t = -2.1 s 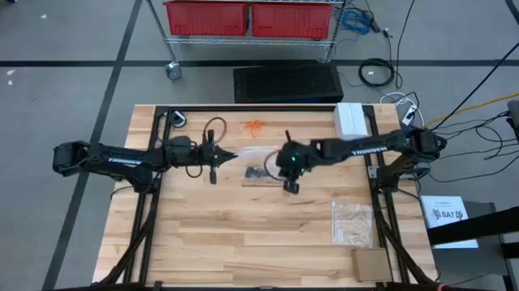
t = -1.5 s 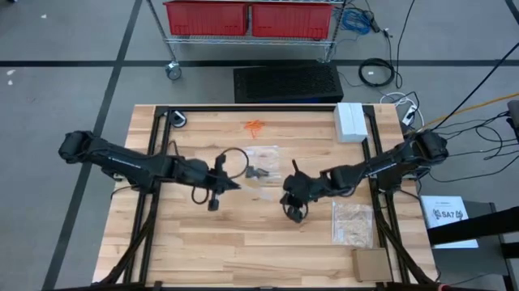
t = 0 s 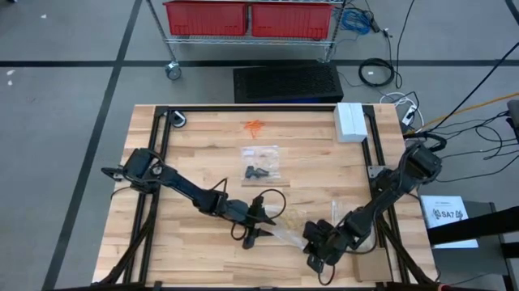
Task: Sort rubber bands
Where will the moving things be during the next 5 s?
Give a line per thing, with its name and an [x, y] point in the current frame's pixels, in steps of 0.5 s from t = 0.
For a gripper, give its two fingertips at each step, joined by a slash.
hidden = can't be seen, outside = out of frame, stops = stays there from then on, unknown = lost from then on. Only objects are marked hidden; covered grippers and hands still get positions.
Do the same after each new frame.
clear bag of yellow rubber bands: [290, 227] [288, 224] [282, 218] [275, 211] [270, 206] [269, 204] [268, 204] [268, 205] [267, 209] [265, 214] [263, 220]
robot's left gripper: [275, 226]/[274, 235] [274, 224]/[272, 234] [265, 211]/[263, 221] [257, 205]/[255, 214] [258, 202]/[257, 210] [256, 203]/[254, 210] [254, 204]/[253, 210] [255, 202]/[253, 208] [257, 195]/[257, 202] stops
robot's right gripper: [304, 252]/[304, 252] [301, 238]/[301, 238] [306, 208]/[306, 208] [295, 186]/[295, 186] [291, 193]/[291, 193] [297, 200]/[297, 200] [287, 209]/[289, 206] [284, 199]/[289, 196] [282, 197]/[282, 197] [273, 203]/[273, 203] [271, 210]/[271, 210]

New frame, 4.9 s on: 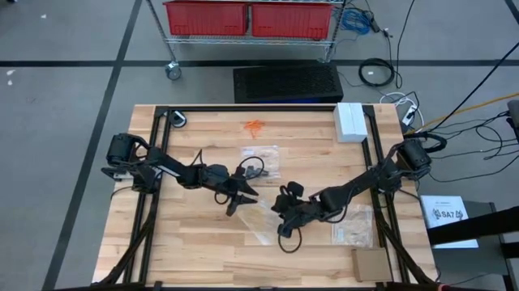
robot's left gripper: [258, 196]/[257, 203] [262, 202]/[259, 209] [260, 205]/[259, 209] [260, 206]/[260, 207] [260, 207]/[260, 208] [261, 206]/[261, 207] stops
robot's right gripper: [272, 208]/[272, 208] [271, 210]/[271, 210] [271, 210]/[271, 210] [270, 213]/[270, 212] [261, 206]/[263, 200] [262, 207]/[264, 201] [265, 204]/[265, 203] [275, 210]/[275, 209] [288, 217]/[288, 217] [282, 213]/[284, 207] [276, 209]/[278, 204]

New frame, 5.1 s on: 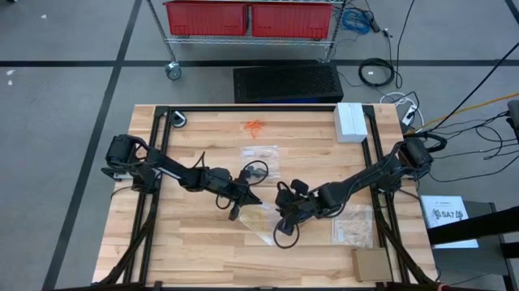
robot's left gripper: [262, 203]/[262, 203] [262, 203]/[262, 203] [262, 203]/[262, 203] [262, 203]/[262, 203] [262, 203]/[262, 203] [262, 203]/[262, 203] [262, 203]/[262, 203] [262, 203]/[262, 203] [261, 203]/[261, 204] [258, 196]/[256, 205] [256, 213]/[254, 219]
robot's right gripper: [276, 209]/[278, 206] [280, 213]/[280, 212] [289, 217]/[290, 217] [288, 218]/[290, 212] [283, 214]/[285, 207] [288, 212]/[288, 212] [293, 217]/[293, 216] [298, 219]/[299, 217] [296, 223]/[300, 214] [297, 225]/[301, 215] [296, 222]/[297, 218]

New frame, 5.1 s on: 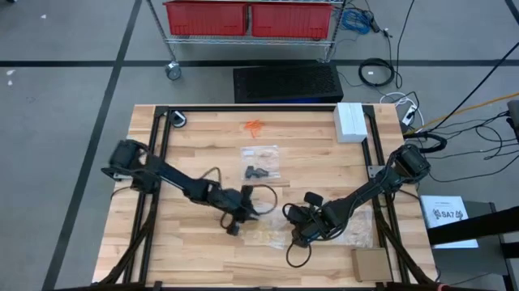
clear bag of yellow rubber bands: [265, 228] [263, 225] [235, 215] [226, 207] [217, 198] [212, 193] [211, 189] [211, 187] [211, 182] stops
clear bag of pale rubber bands: [352, 224] [352, 224] [352, 224] [352, 224] [352, 224] [352, 224] [352, 224] [352, 224] [351, 224] [329, 208] [308, 197]
robot's left gripper: [259, 216]/[257, 220] [255, 219]/[255, 219] [231, 209]/[231, 209] [209, 192]/[209, 192] [219, 201]/[219, 201] [226, 211]/[226, 211] [222, 213]/[222, 213] [204, 208]/[204, 208] [204, 199]/[204, 199] [215, 205]/[215, 205] [219, 211]/[219, 211]
robot's right gripper: [295, 219]/[295, 217] [295, 217]/[295, 217] [297, 218]/[297, 218] [299, 218]/[299, 218] [304, 213]/[304, 213] [339, 216]/[339, 216] [344, 221]/[344, 221] [343, 222]/[343, 222] [341, 226]/[341, 226] [321, 211]/[321, 211] [301, 204]/[301, 204]

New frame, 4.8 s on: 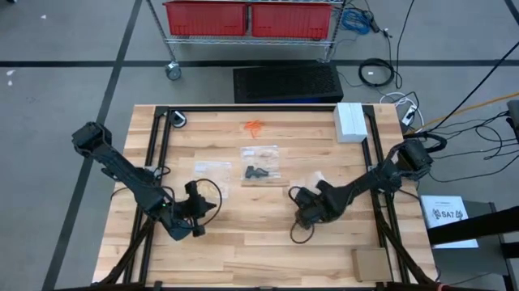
clear bag of pale rubber bands: [312, 196] [301, 198] [297, 200] [295, 201] [287, 210] [271, 214] [269, 214] [269, 216] [268, 218] [272, 219] [264, 220]
robot's left gripper: [216, 206]/[216, 206] [225, 213]/[225, 213] [231, 206]/[231, 209] [233, 201]/[234, 205] [240, 199]/[239, 204] [241, 210]/[240, 216] [249, 210]/[248, 215] [248, 212]/[248, 217] [248, 213]/[248, 218] [248, 209]/[248, 215] [247, 213]/[245, 220]
robot's right gripper: [306, 204]/[306, 204] [301, 209]/[301, 209] [285, 215]/[288, 207] [286, 216]/[288, 212] [279, 216]/[279, 216] [268, 218]/[268, 218] [267, 218]/[267, 218] [267, 222]/[267, 222] [266, 227]/[266, 227] [274, 222]/[274, 222] [268, 228]/[268, 228]

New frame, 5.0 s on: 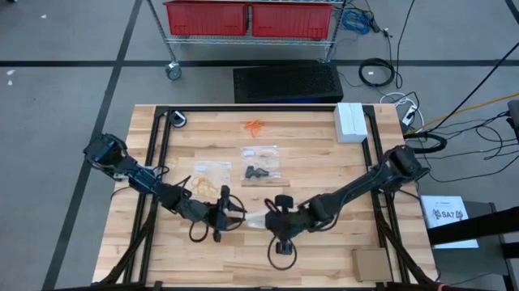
clear bag of pale rubber bands: [264, 220] [263, 222] [263, 222] [262, 223] [262, 223] [262, 224] [262, 220] [264, 211] [266, 206] stops
robot's left gripper: [247, 213]/[245, 220] [250, 216]/[248, 223] [250, 223]/[248, 231] [250, 224]/[249, 227] [249, 221]/[247, 229] [249, 227]/[247, 230] [250, 226]/[250, 226] [255, 210]/[255, 210] [255, 204]/[255, 204] [256, 202]/[256, 202] [257, 200]/[257, 200]
robot's right gripper: [268, 228]/[268, 228] [265, 228]/[265, 228] [264, 230]/[264, 230] [264, 231]/[264, 231] [264, 233]/[264, 233] [264, 234]/[264, 234] [264, 232]/[264, 230] [265, 212]/[265, 207] [259, 206]/[260, 199] [257, 205]/[258, 200] [259, 200]/[259, 197]

